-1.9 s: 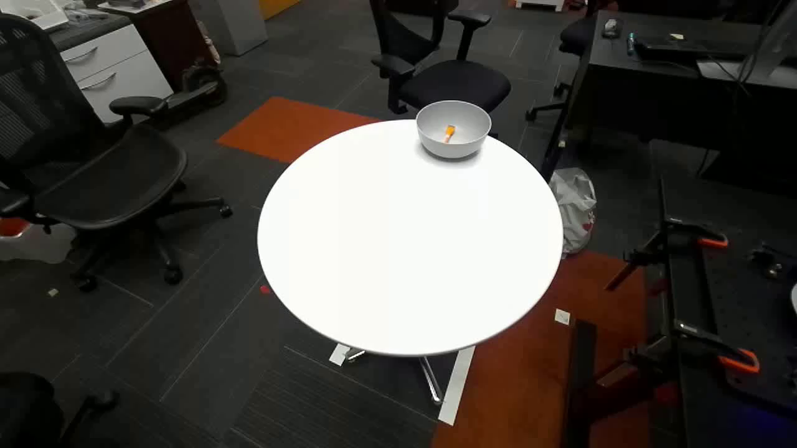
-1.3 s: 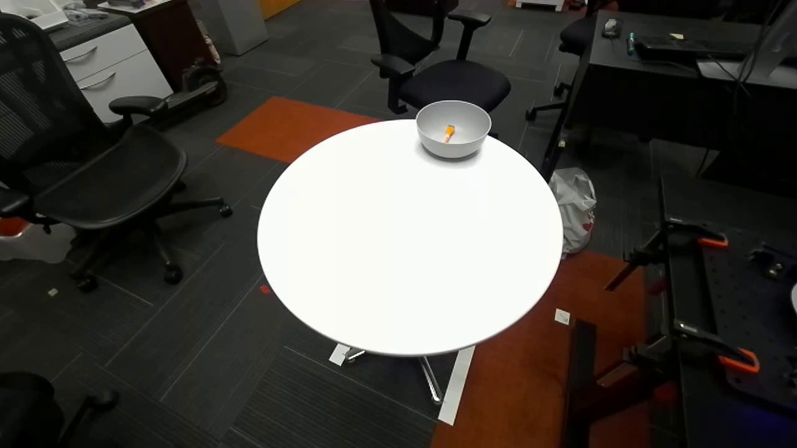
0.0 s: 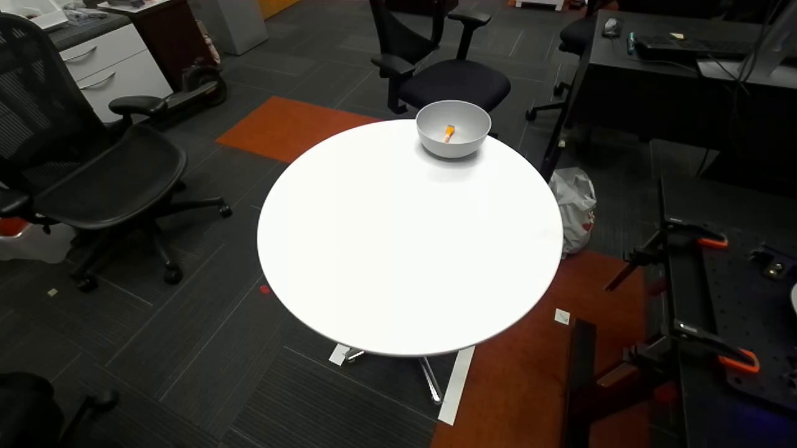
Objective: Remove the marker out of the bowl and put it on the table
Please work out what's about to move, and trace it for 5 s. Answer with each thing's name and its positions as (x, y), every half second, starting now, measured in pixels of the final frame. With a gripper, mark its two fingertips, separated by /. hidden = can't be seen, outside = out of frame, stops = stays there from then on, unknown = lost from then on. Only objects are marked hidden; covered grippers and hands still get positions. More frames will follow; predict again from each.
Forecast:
gripper: outside outside (521, 48)/(461, 42) (518, 61)/(467, 51) (520, 58)/(469, 48) (517, 61)/(468, 51) (499, 72)/(457, 62) (481, 88)/(444, 79) (472, 105)/(439, 94) (464, 114)/(433, 102) (460, 124)/(430, 113)

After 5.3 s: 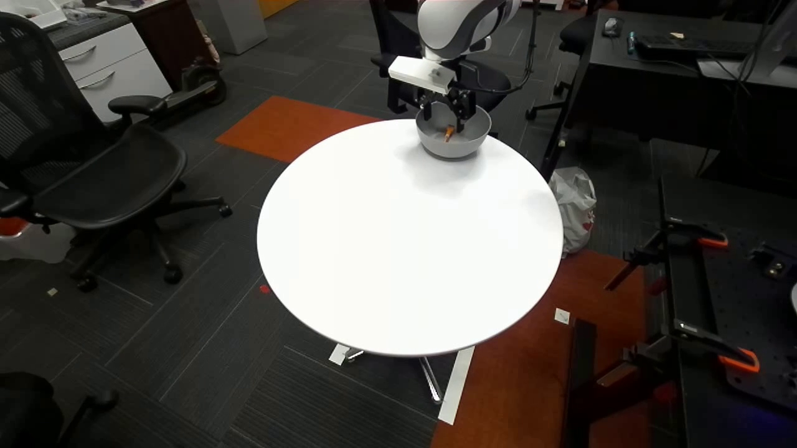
orange marker: (448, 137) (448, 137) (448, 137) (448, 137) (448, 137) (449, 137) (450, 134) (454, 124) (457, 115) (452, 112) (447, 111)
gripper: (460, 130)/(430, 119) (460, 131)/(430, 120) (461, 138)/(431, 127) (460, 138)/(431, 127) (461, 139)/(433, 127) (469, 150)/(441, 138) (460, 148)/(445, 141) (455, 143)/(451, 142) (459, 121)/(455, 119) (463, 104)/(458, 102) (453, 111)/(447, 109)

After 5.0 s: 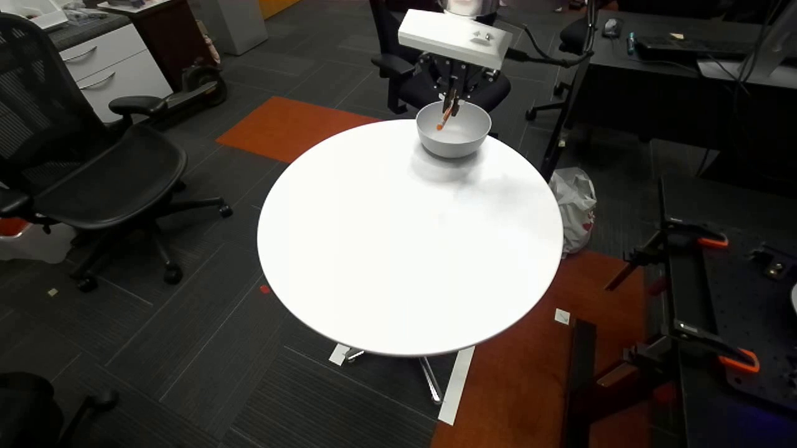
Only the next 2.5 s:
orange marker: (447, 111) (437, 150) (449, 180) (458, 196) stops
gripper: (453, 111)/(447, 109) (435, 153)/(428, 152) (454, 187)/(448, 186) (469, 189)/(460, 187) (477, 180)/(443, 175) (479, 174)/(436, 166)

